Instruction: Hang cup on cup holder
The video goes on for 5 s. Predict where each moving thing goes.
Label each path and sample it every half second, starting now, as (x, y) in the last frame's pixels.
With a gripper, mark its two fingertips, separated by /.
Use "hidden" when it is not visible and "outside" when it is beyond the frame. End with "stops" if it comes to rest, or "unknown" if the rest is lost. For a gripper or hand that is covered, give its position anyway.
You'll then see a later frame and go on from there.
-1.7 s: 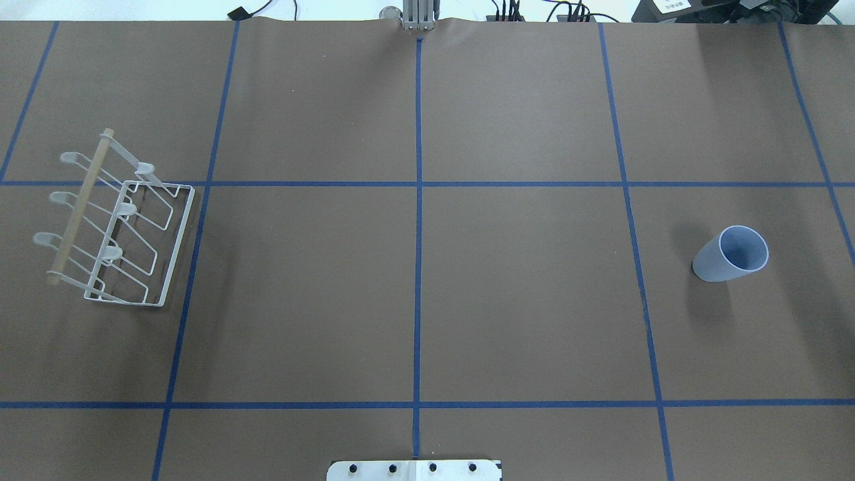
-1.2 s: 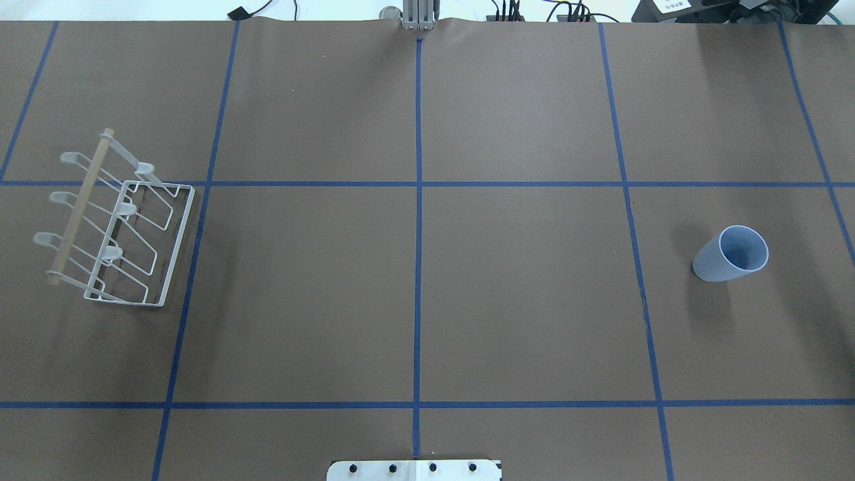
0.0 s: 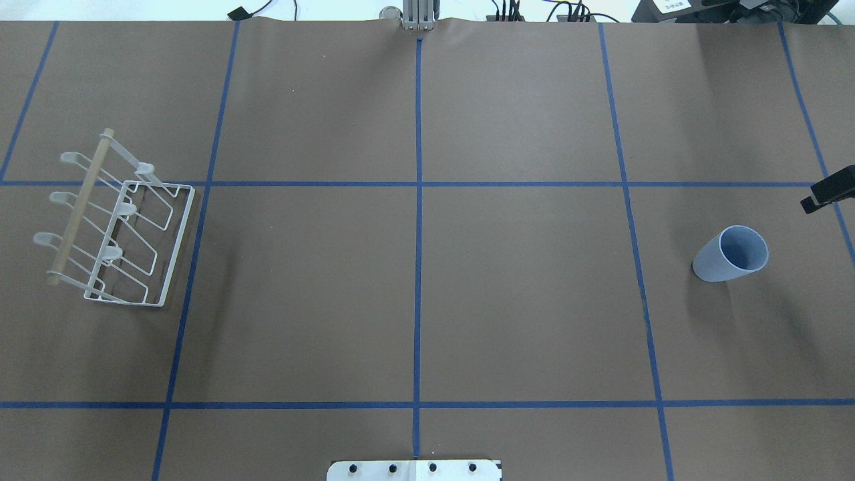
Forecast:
light blue cup: (729, 253) (729, 253) (729, 253) (729, 253) (729, 253) (718, 251) (668, 219) (608, 175) (565, 165) (519, 199) (487, 234)
robot's left gripper: outside outside outside outside outside outside outside outside (43, 145)/(80, 117) (173, 142)/(197, 93) (302, 179)/(322, 131)
robot's right gripper: (809, 207)/outside (775, 230)/(820, 221) (759, 246)/(801, 237) (750, 251)/(793, 243) (746, 254)/(778, 249) (738, 249)/(742, 249) (699, 227)/(701, 227) (627, 176)/(629, 176) (596, 171)/(598, 172) (558, 204)/(559, 205) (505, 249)/(505, 250)

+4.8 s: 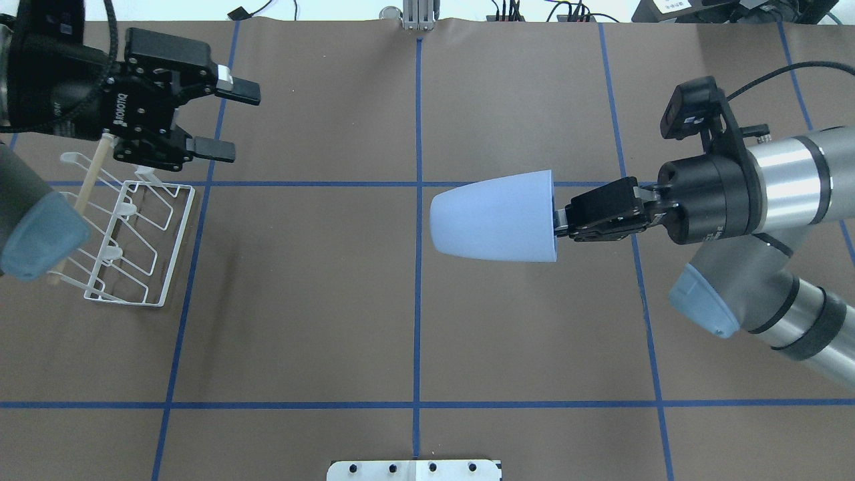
light blue cup: (496, 216) (482, 247) (490, 250) (487, 247) (485, 249) (483, 252) (485, 253) (490, 253) (479, 245) (443, 193) (369, 117)
robot's left gripper: (231, 151)/(254, 100) (351, 203)/(363, 151) (389, 225)/(398, 163) (414, 246)/(423, 184) (421, 259)/(431, 197) (426, 267)/(435, 207) (434, 271)/(441, 223) (434, 272)/(439, 229) (429, 273)/(434, 231) (396, 219)/(406, 181) (324, 120)/(344, 89)
robot's right gripper: (526, 229)/(526, 230) (507, 260)/(507, 260) (512, 261)/(512, 262) (509, 258)/(509, 258) (508, 258)/(507, 259) (505, 262)/(504, 263) (504, 263)/(504, 264) (507, 255)/(501, 265) (554, 244)/(538, 260) (640, 168)/(627, 176) (686, 71)/(705, 72)

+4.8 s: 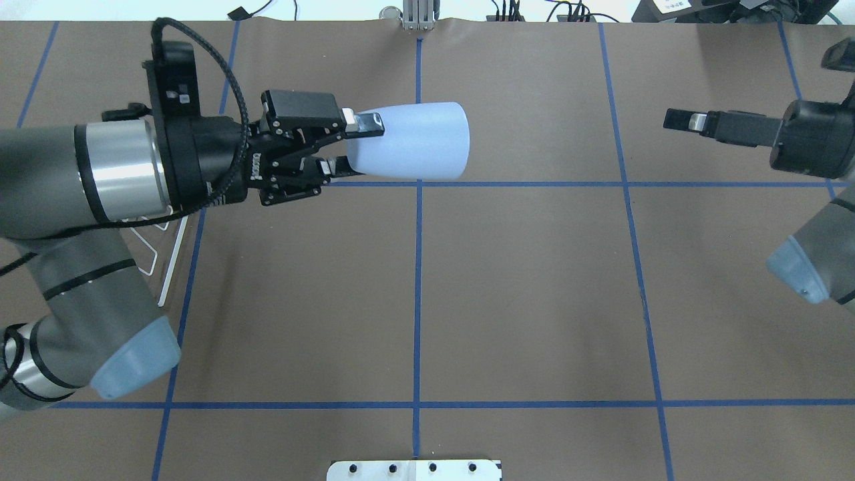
light blue cup: (410, 140) (328, 94) (231, 95) (152, 122) (134, 134) (128, 142) (129, 148) (133, 153) (154, 173) (168, 185) (168, 186)
robot's left gripper: (368, 170)/(381, 135) (282, 101)/(311, 78) (190, 90)/(232, 82) (100, 100)/(149, 104) (84, 116)/(132, 124) (84, 119)/(130, 128) (91, 124)/(136, 133) (101, 132)/(144, 139) (95, 135)/(147, 144) (81, 133)/(139, 144) outside/(40, 111)
robot's right gripper: (662, 120)/(663, 122) (708, 43)/(745, 41) (754, 60)/(801, 55) (784, 95)/(838, 87) (817, 126)/outside (821, 136)/outside (823, 137)/outside (823, 138)/outside (821, 140)/outside (817, 143)/outside (830, 146)/outside

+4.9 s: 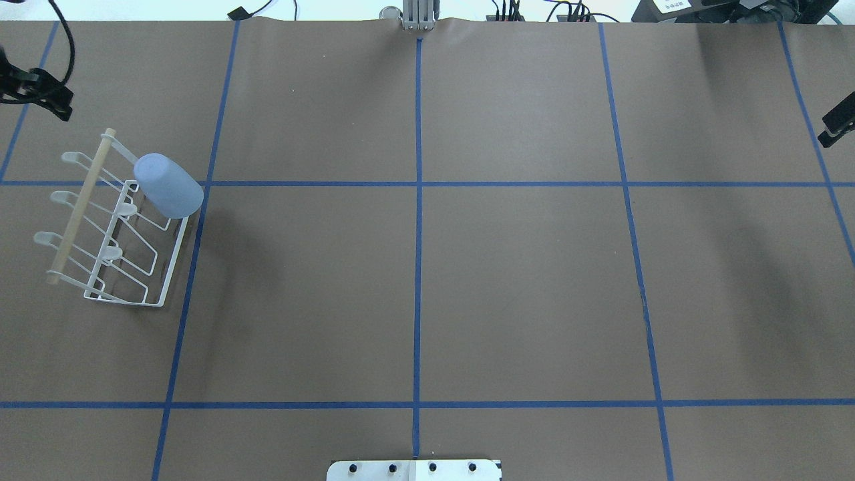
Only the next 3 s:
robot's left gripper: (9, 104)/(71, 118) outside outside outside outside stops
robot's right gripper: (824, 143)/outside outside outside outside outside outside outside

